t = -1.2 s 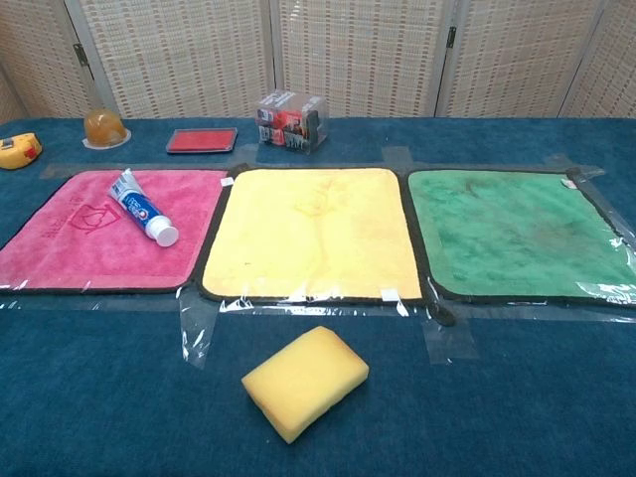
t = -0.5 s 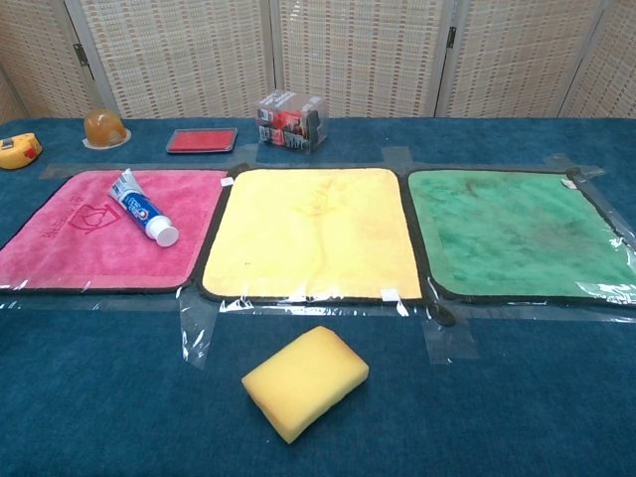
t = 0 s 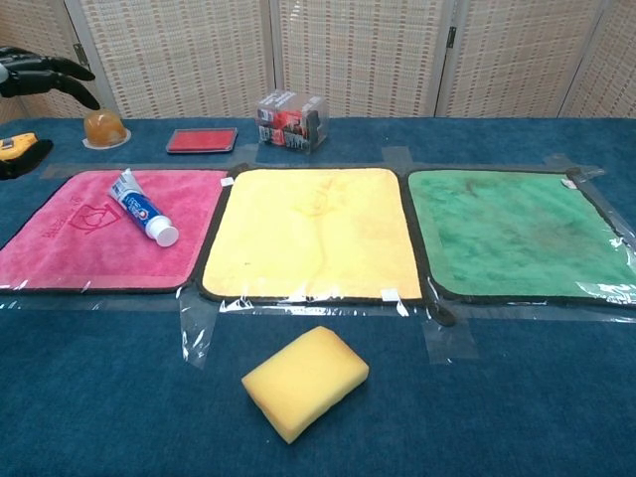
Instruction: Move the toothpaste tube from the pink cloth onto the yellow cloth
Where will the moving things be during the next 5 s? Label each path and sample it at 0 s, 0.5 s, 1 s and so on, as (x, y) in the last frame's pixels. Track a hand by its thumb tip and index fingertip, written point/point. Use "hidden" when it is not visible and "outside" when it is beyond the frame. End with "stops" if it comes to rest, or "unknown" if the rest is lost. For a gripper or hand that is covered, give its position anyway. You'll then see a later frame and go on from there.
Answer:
blue and white toothpaste tube: (143, 209) (143, 209) (143, 209) (143, 209) (150, 208) (172, 210) (177, 212) (180, 210) (183, 208) (202, 209) (231, 217)
silver and black robot hand: (50, 144)/(97, 107) (91, 165)/(139, 123) (109, 191)/(158, 140) (102, 207)/(149, 156) (127, 209)/(176, 160) (176, 203)/(224, 151) (196, 190)/(245, 136) (154, 190)/(200, 137) (137, 206)/(180, 155) (170, 201)/(215, 151) (225, 201)/(275, 149)

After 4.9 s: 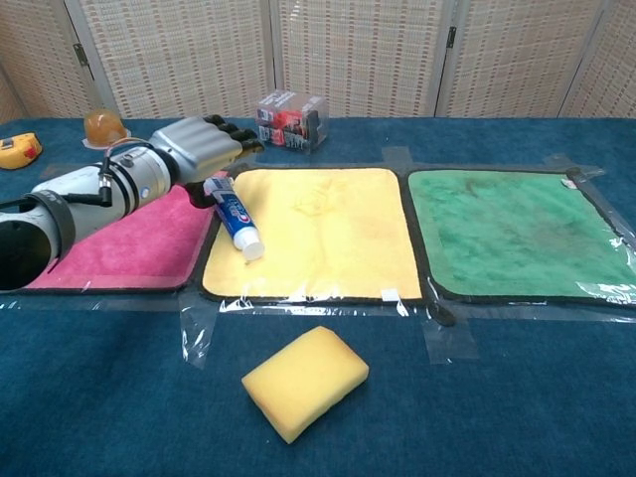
blue and white toothpaste tube: (234, 217) (222, 220) (221, 219) (225, 219) (231, 219) (263, 221) (285, 221) (287, 221) (266, 226) stops
silver and black robot hand: (213, 201)/(262, 149) (273, 203)/(326, 147) (238, 184)/(288, 126) (186, 199)/(232, 146) (210, 213)/(258, 163) (246, 214)/(298, 164) (281, 215)/(334, 161) (314, 215)/(368, 157) (285, 162)/(331, 93) (164, 116)/(196, 36) (25, 117)/(45, 31)

